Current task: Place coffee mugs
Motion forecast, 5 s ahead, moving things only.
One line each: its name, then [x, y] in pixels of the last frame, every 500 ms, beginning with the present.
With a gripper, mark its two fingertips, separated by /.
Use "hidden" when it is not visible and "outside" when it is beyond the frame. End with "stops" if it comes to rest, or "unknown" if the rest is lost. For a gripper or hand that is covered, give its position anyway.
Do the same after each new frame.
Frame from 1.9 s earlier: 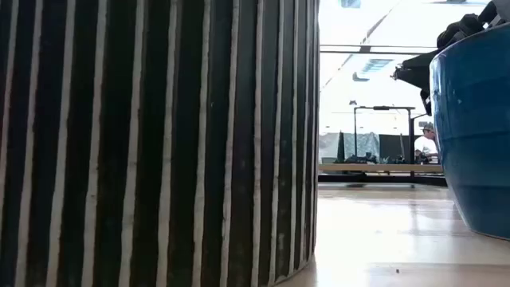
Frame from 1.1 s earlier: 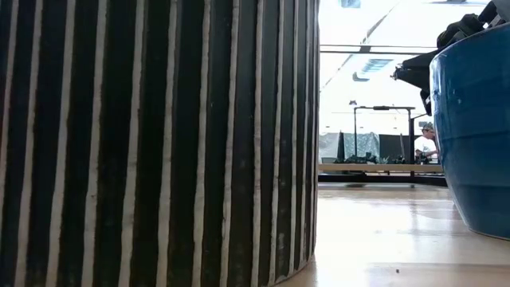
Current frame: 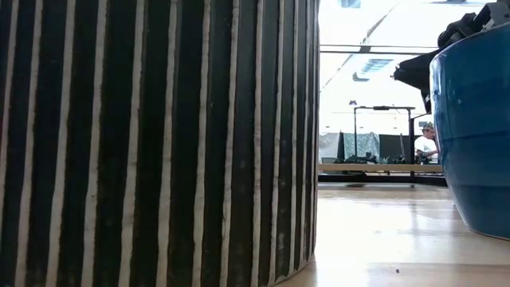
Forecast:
robot's right gripper: [399, 71]/[395, 78] [404, 11]/[399, 21] [397, 10]/[395, 18] [393, 34]/[393, 40] [394, 73]/[393, 76] [417, 92]/[414, 95] [445, 98]/[439, 104] [467, 113]/[457, 117] [461, 160]/[453, 159] [477, 179]/[476, 179] [437, 134]/[436, 134]

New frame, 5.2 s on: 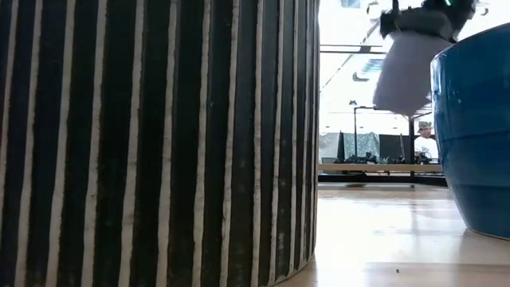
pale lavender mug: [410, 73] [363, 57] [339, 84] [326, 106] [312, 129] [303, 144] hidden hidden hidden hidden hidden
robot's right gripper: [395, 94]/[395, 95] [358, 74]/[359, 74] [336, 97]/[337, 97] [308, 121]/[308, 121] [300, 142]/[300, 142] [295, 147]/[296, 147] [292, 146]/[295, 146] [289, 136]/[292, 136] [281, 105]/[286, 106] [299, 58]/[300, 65] [395, 31]/[393, 42]

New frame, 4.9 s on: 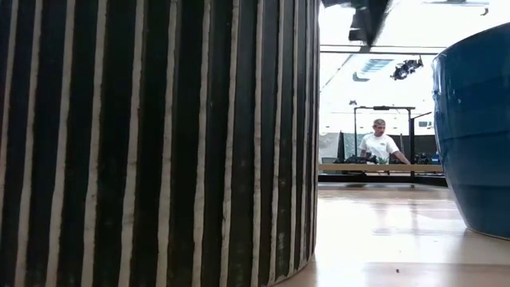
light green mug: hidden hidden hidden hidden hidden hidden [486, 64] [414, 77] [378, 89] [354, 113] [335, 128]
robot's right gripper: [380, 35]/[377, 45] outside/[505, 37] outside outside outside outside outside [428, 79]/[429, 79] [393, 87]/[393, 87] [361, 116]/[361, 116] [343, 127]/[343, 127]

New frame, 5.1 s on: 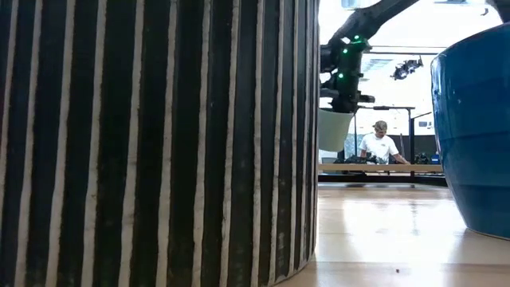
light green mug: [331, 130] [328, 142] [328, 143] [326, 143] [325, 143] [324, 143] [323, 144] [323, 144] [322, 144] stops
robot's right gripper: [341, 129]/[341, 129] [339, 140]/[339, 140] [339, 140]/[339, 140] [337, 140]/[339, 140] [335, 140]/[340, 140] [328, 129]/[335, 130] [332, 98]/[338, 97] [347, 130]/[353, 128] [340, 137]/[347, 135] [337, 121]/[343, 119] [305, 38]/[305, 47]

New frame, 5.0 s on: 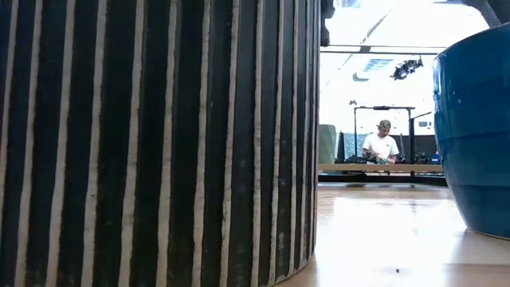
robot's left gripper: [139, 56]/[139, 46] [138, 35]/[136, 24] [157, 12]/[160, 7] [198, 82]/[200, 80] [209, 114]/[210, 113] [205, 123]/[207, 122] [204, 139]/[205, 138] [207, 142]/[207, 142] [212, 140]/[212, 140] [217, 132]/[217, 132] [233, 125]/[233, 125]
robot's right gripper: [305, 38]/[305, 47] [363, 29]/[359, 41] [351, 32]/[350, 46] [358, 45]/[356, 55] [403, 58]/[407, 60] [411, 49]/[416, 52] stops

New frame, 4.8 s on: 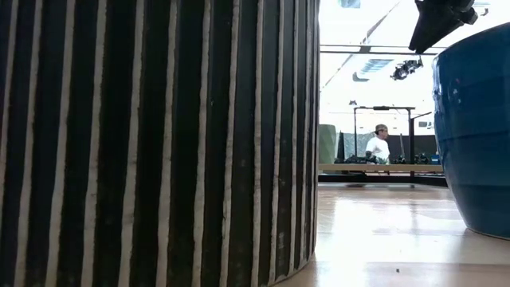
robot's left gripper: [227, 128]/[227, 128] [249, 118]/[249, 117] [295, 111]/[295, 111] [315, 125]/[315, 125] [311, 128]/[312, 127] [323, 109]/[325, 104] [252, 68]/[249, 59] [149, 35]/[140, 23] [124, 42]/[120, 32] [136, 58]/[135, 52] [136, 59]/[135, 54]
robot's right gripper: [412, 50]/[417, 53] [399, 48]/[405, 51] [397, 52]/[404, 54] [419, 52]/[426, 54] [419, 52]/[426, 54] [422, 53]/[429, 55] [428, 55]/[434, 57] [375, 89]/[380, 94] [328, 83]/[334, 88] [319, 113]/[325, 115] [317, 122]/[323, 125]

